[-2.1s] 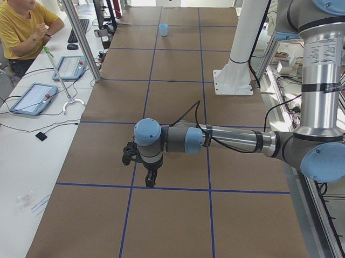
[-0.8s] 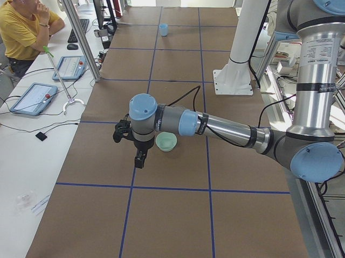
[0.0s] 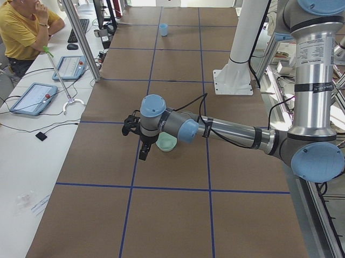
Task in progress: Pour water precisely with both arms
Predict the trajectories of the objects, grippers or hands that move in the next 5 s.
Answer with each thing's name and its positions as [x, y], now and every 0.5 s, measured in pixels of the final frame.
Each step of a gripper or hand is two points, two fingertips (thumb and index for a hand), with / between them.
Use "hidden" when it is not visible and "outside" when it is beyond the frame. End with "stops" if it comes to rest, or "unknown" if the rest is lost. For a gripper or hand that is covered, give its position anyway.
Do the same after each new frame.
pale green bowl: [166, 142] [166, 142] [166, 141] [165, 140] [165, 139] [162, 129] [158, 109] [156, 86] [160, 82] [164, 79] [165, 77]
person's hand: [36, 7]/[37, 3] [38, 9]/[40, 4] [38, 9]/[41, 4] [38, 8]/[39, 4] [37, 8]/[38, 3] [35, 7]/[36, 2] [33, 8]/[33, 3] [32, 11]/[31, 5] [28, 11]/[26, 6] [25, 12]/[20, 8] [23, 12]/[17, 8]
robot's left gripper: [144, 158]/[151, 142] [157, 155]/[161, 140] [162, 157]/[166, 144] [161, 156]/[165, 144] [163, 149]/[164, 147] [163, 137]/[163, 136] [153, 114]/[153, 114] [156, 93]/[156, 93] [160, 85]/[160, 84] [164, 83]/[164, 83] [164, 84]/[165, 80]

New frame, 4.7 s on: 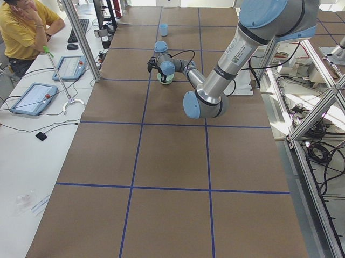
person's hand: [23, 12]/[18, 9] [23, 12]/[17, 8] [23, 11]/[16, 8] [22, 11]/[15, 7] [22, 11]/[15, 7] [22, 10]/[15, 6] [24, 10]/[19, 6] [25, 10]/[23, 5] stops
robot's left gripper: [165, 83]/[165, 83] [161, 82]/[162, 76] [149, 88]/[152, 78] [138, 123]/[144, 110] [140, 170]/[148, 153] [147, 186]/[153, 167] stops
robot's right gripper: [170, 2]/outside [170, 2]/outside [170, 2]/outside [170, 3]/outside [170, 5]/[171, 1] [171, 9]/[173, 4] [169, 13]/[173, 7] [168, 24]/[174, 18] [166, 31]/[173, 26] [164, 34]/[171, 29] [163, 35]/[170, 30]

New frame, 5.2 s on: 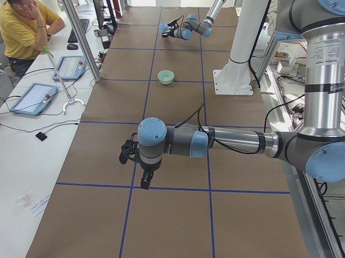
light blue cup: [163, 30] [163, 29] [163, 29] [163, 28] [162, 28] [162, 27] [161, 26] [159, 24] [158, 23] [157, 25] [158, 28]
person's hand: [26, 10]/[24, 5] [25, 12]/[21, 8] [24, 13]/[20, 10] [26, 15]/[22, 13] [28, 16]/[24, 15] [30, 16]/[26, 15] [30, 14]/[26, 14] [26, 14]/[22, 12] [24, 14]/[19, 11] stops
robot's right gripper: [163, 35]/[170, 30] [163, 34]/[170, 30] [162, 32]/[170, 28] [162, 31]/[169, 26] [160, 32]/[168, 27] [160, 31]/[166, 27] [159, 29]/[165, 26] [157, 27]/[163, 24] [155, 28]/[160, 24] [154, 30]/[157, 25] [156, 33]/[156, 29]

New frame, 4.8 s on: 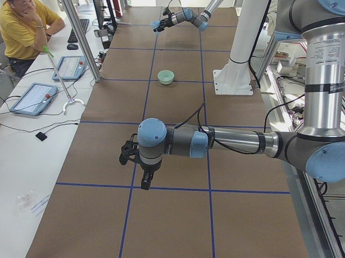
light blue cup: [156, 26] [160, 32] [164, 38] [166, 42] [165, 47] [166, 52] [167, 58] [168, 60] stops
robot's left gripper: [147, 186]/[153, 166] [147, 186]/[154, 166] [148, 187]/[154, 167] [150, 188]/[156, 168] [150, 188]/[156, 168] [151, 189]/[156, 169] stops
robot's right gripper: [155, 32]/[156, 28] [159, 37]/[158, 33] [167, 44]/[161, 41] [171, 47]/[164, 45] [170, 52]/[162, 50] [170, 58]/[163, 57] [173, 64]/[165, 62] stops

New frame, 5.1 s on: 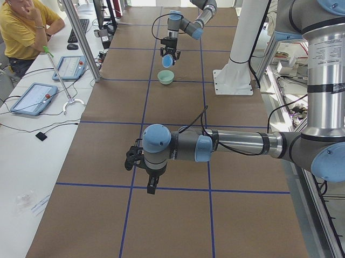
light blue cup: [168, 61] [164, 54] [160, 48] [157, 39] [157, 29] [159, 26] [161, 23] [163, 25] [165, 29] [167, 33] [167, 35]
robot's right gripper: [173, 66]/[165, 64] [170, 63]/[163, 60] [162, 55]/[158, 51] [159, 45]/[158, 41] [156, 35]/[158, 31] [155, 27]/[159, 23] [158, 25]/[162, 20] [162, 31]/[166, 27] [163, 35]/[167, 31] [165, 38]/[169, 33] [165, 39]/[169, 34]

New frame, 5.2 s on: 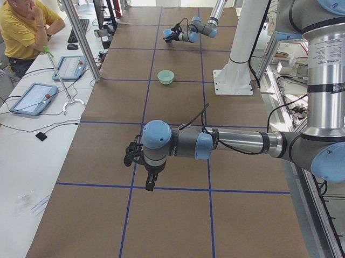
person's hand: [30, 11]/[29, 6] [30, 11]/[29, 6] [31, 11]/[29, 6] [31, 11]/[29, 6] [30, 11]/[29, 6] [30, 11]/[29, 5] [31, 10]/[29, 5] [31, 10]/[30, 4] [42, 20]/[43, 16] [55, 34]/[59, 30] [69, 47]/[74, 44]
robot's left gripper: [151, 187]/[157, 167] [151, 186]/[157, 167] [151, 186]/[157, 167] [151, 186]/[157, 167] [151, 186]/[157, 167] [150, 186]/[156, 166] [149, 185]/[155, 166] [146, 181]/[152, 162] [137, 160]/[142, 142] [135, 126]/[138, 111] [151, 102]/[153, 91]
robot's right gripper: [165, 39]/[170, 34] [164, 39]/[170, 33] [164, 37]/[169, 31] [163, 34]/[169, 29] [160, 29]/[166, 23] [155, 26]/[161, 19] [151, 23]/[155, 15] [152, 12]/[153, 4] [156, 1]/outside [163, 0]/outside [165, 1]/outside

